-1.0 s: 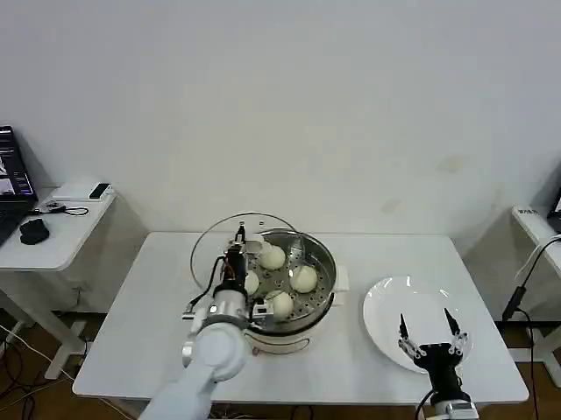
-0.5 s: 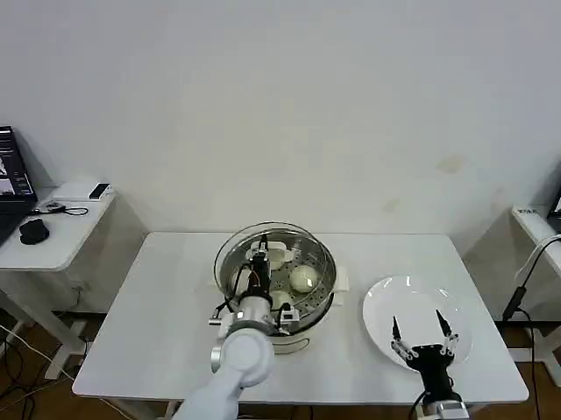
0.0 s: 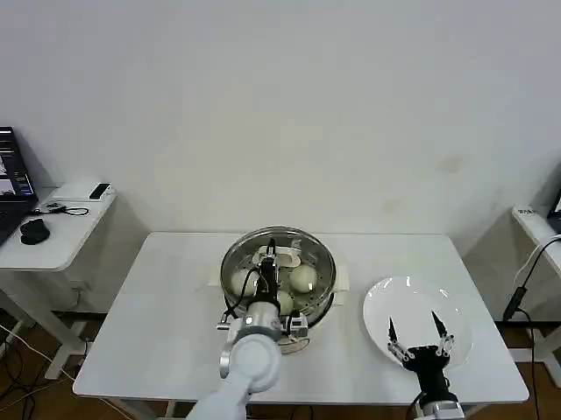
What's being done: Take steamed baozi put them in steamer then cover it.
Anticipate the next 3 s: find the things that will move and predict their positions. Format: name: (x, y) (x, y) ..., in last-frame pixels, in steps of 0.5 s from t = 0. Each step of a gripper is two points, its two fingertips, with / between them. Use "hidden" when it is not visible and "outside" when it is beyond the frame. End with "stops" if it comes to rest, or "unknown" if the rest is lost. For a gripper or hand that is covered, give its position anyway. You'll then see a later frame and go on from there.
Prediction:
robot's left gripper: (279, 244)/(279, 244) (281, 247)/(281, 247) (282, 235)/(284, 257) (279, 238)/(282, 261) (255, 241)/(264, 263) (175, 247)/(204, 263) (109, 286)/(149, 287)

